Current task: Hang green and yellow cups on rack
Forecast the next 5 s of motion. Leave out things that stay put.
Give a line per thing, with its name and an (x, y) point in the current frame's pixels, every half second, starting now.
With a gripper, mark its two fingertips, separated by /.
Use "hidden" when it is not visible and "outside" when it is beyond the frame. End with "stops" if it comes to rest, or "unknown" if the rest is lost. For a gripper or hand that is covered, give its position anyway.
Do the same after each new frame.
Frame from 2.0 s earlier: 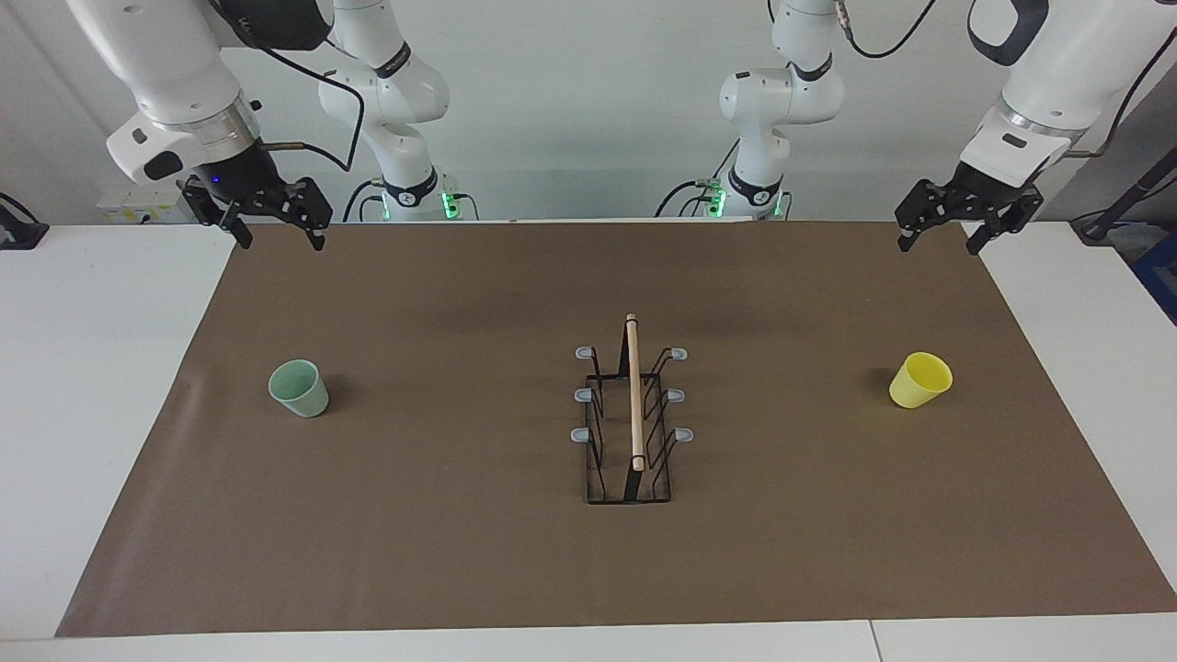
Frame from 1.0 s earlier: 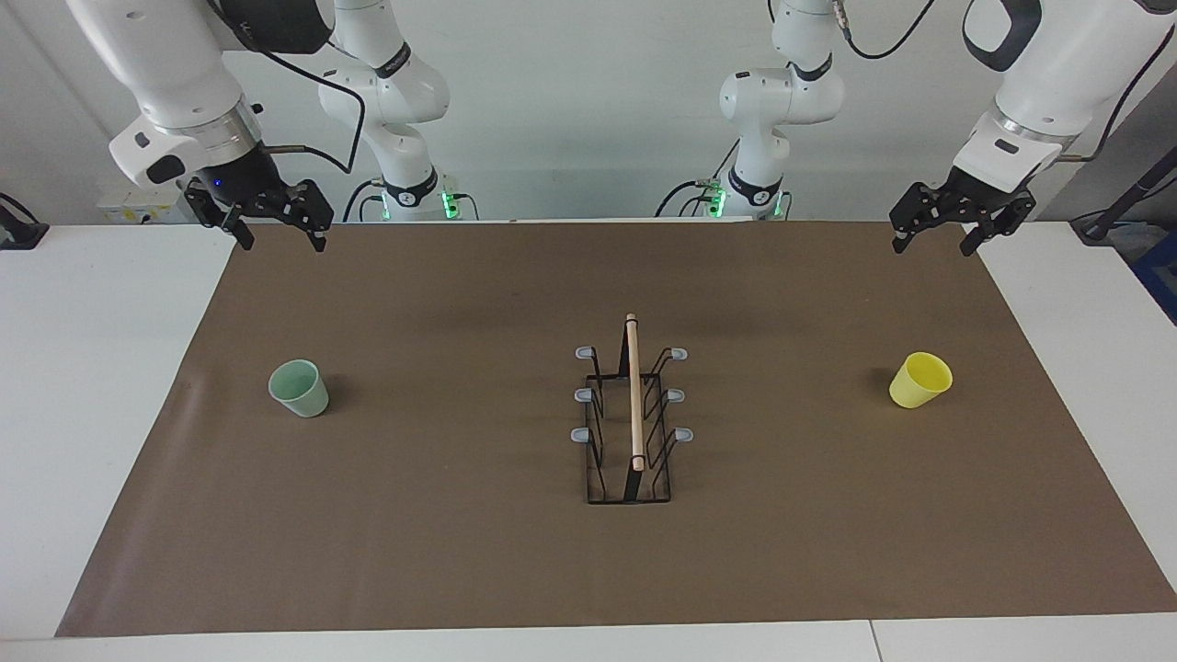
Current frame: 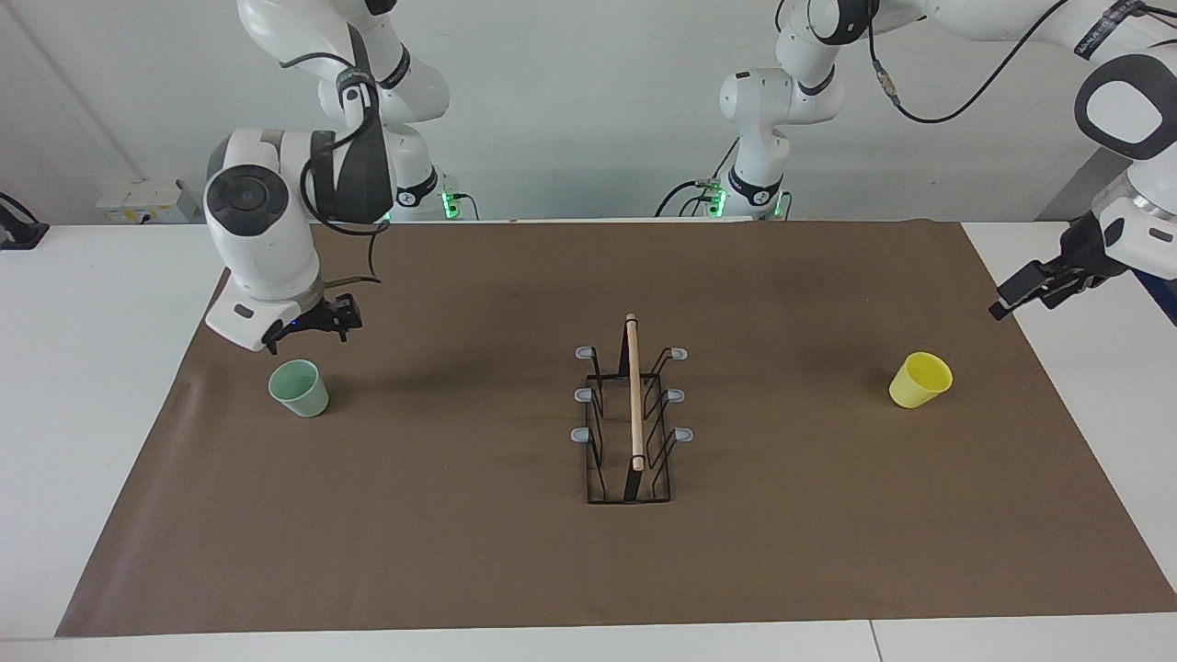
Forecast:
green cup: (300, 388) (300, 388) (300, 388) (300, 388) (300, 388) (300, 388) (297, 385) (299, 385) (318, 377) (357, 370) (395, 362)
yellow cup: (919, 379) (919, 379) (919, 379) (919, 379) (919, 379) (919, 379) (919, 379) (919, 379) (921, 378) (934, 375) (947, 372)
robot's left gripper: (999, 313)/(1047, 302) (1022, 346)/(1045, 320) (1009, 373)/(1008, 338) (1001, 398)/(977, 357) (967, 391)/(934, 353) (935, 391)/(897, 357) (937, 398)/(894, 367) (935, 406)/(890, 375) (929, 411)/(884, 380) (920, 410)/(888, 387) (938, 409)/(905, 387)
robot's right gripper: (275, 348)/(339, 336) (290, 379)/(333, 346) (304, 393)/(318, 350) (316, 403)/(320, 358) (320, 410)/(317, 366) (302, 411)/(302, 368) (298, 407)/(300, 376) (298, 406)/(303, 377) (311, 393)/(329, 365) (346, 393)/(376, 368) (381, 387)/(416, 361)

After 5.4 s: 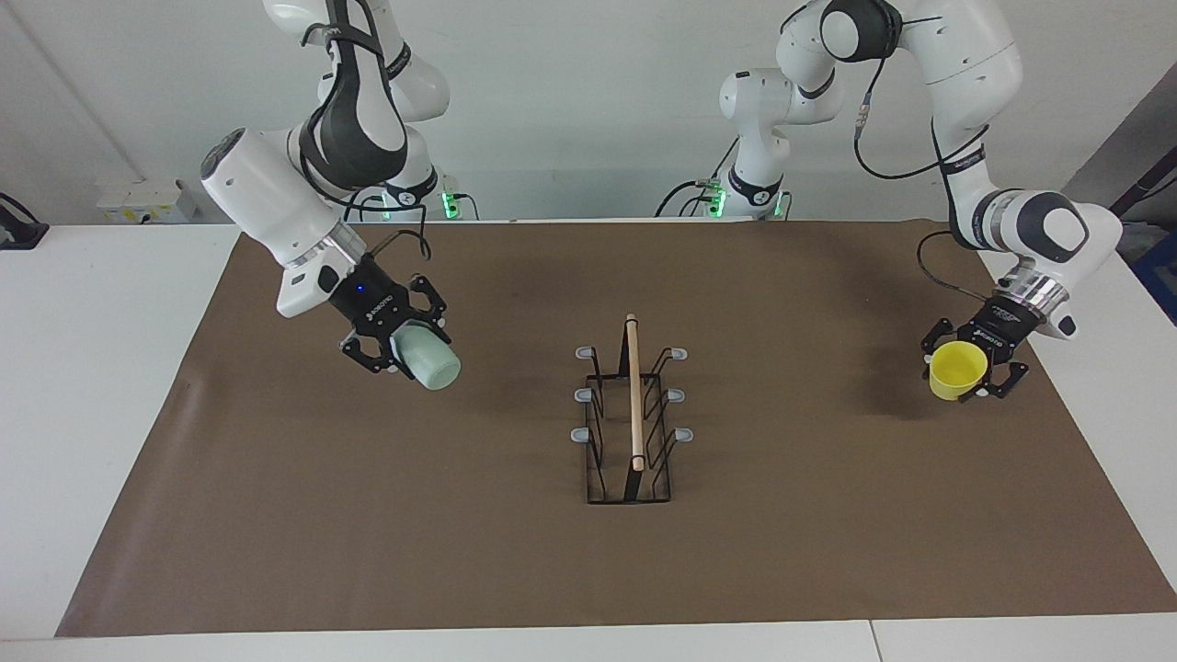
green cup: (425, 357) (459, 327) (496, 305) (547, 300) (563, 312) (577, 317) (583, 328) (580, 331) (589, 334) (587, 344) (585, 352)
yellow cup: (956, 370) (972, 353) (964, 335) (945, 317) (914, 314) (880, 317) (861, 319) (835, 313) (808, 313) (778, 311) (747, 317)
robot's left gripper: (960, 403)/(926, 380) (982, 390)/(948, 368) (974, 370)/(948, 348) (957, 354)/(938, 329) (937, 350)/(923, 324) (898, 352)/(889, 324) (882, 351)/(874, 324) (856, 342)/(850, 317) (834, 337)/(833, 315) (802, 333)/(806, 313) (768, 338)/(778, 318)
robot's right gripper: (414, 375)/(447, 344) (448, 352)/(475, 315) (493, 327)/(516, 290) (544, 324)/(568, 287) (566, 330)/(591, 294) (573, 340)/(597, 305) (581, 347)/(604, 313) (577, 350)/(601, 317) (585, 350)/(608, 317) (583, 363)/(606, 331) (579, 368)/(606, 332)

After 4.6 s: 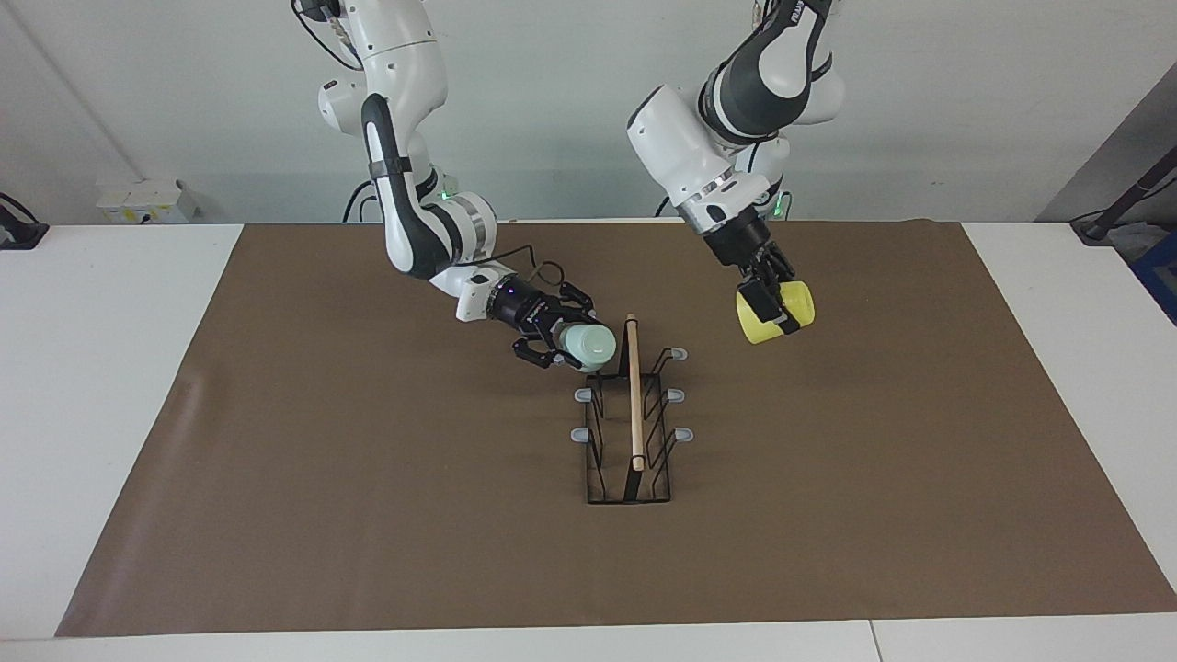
green cup: (587, 346) (585, 355) (587, 369) stops
yellow cup: (774, 311) (743, 317) (714, 323) (695, 335) (683, 339) (674, 340) (670, 359) (666, 370) stops
robot's left gripper: (799, 333)/(803, 314) (761, 337)/(773, 318) (729, 345)/(746, 325) (707, 357)/(727, 338) (691, 360)/(711, 343) (679, 361)/(700, 344) (676, 360)/(699, 342) (659, 352)/(691, 330) (679, 342)/(708, 313) (735, 367)/(763, 329) (772, 387)/(808, 348)
robot's right gripper: (582, 364)/(606, 332) (577, 369)/(606, 330) (558, 378)/(591, 337) (512, 383)/(552, 345) (428, 400)/(468, 364) (326, 402)/(362, 368) (266, 410)/(303, 373) (215, 412)/(265, 373) (190, 397)/(253, 363) (258, 379)/(323, 354) (307, 298)/(375, 292)

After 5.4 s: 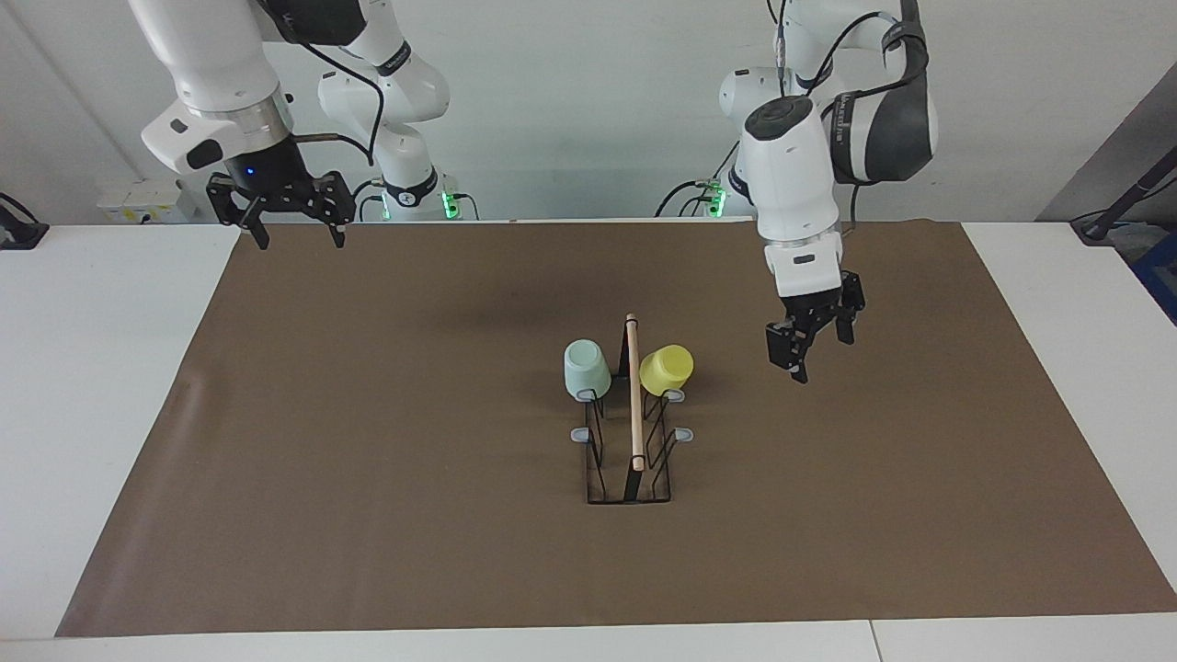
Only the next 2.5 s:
robot's left gripper: (804, 378)/(846, 343) (868, 333)/(923, 310) (888, 294)/(948, 287) (907, 247)/(972, 247) (896, 243)/(961, 245) (909, 241)/(973, 241)

